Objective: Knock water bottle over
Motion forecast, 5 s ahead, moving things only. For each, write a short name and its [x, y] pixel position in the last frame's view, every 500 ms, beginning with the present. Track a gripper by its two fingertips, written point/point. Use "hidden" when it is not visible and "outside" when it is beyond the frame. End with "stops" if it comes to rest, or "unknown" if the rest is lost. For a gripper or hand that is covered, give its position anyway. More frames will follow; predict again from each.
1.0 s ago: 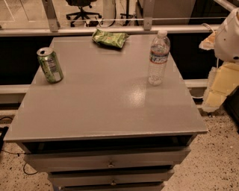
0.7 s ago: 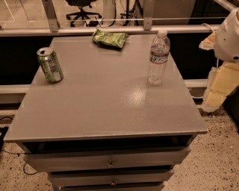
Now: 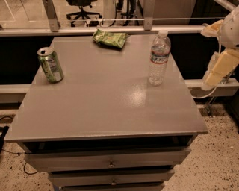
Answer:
clear plastic water bottle: [159, 59] [159, 59] [157, 59] [155, 59] [152, 59] [147, 60] [144, 67] [142, 76] [142, 84] [141, 86] [141, 87]
white robot gripper with yellow fingers: [202, 33]/[204, 88] [192, 38]/[193, 82] [179, 42]/[179, 78] [164, 47]/[164, 75] [149, 52]/[149, 72] [145, 51]/[146, 71] [139, 58]/[144, 79] [135, 68]/[143, 87] [133, 77]/[143, 95] [132, 78]/[143, 97] [127, 72]/[150, 104]

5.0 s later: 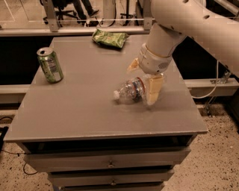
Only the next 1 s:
clear plastic water bottle: [141, 87] [137, 81] [136, 81]
white robot gripper with yellow fingers: [127, 72]/[150, 104] [130, 63]/[160, 103] [142, 55]/[168, 95]

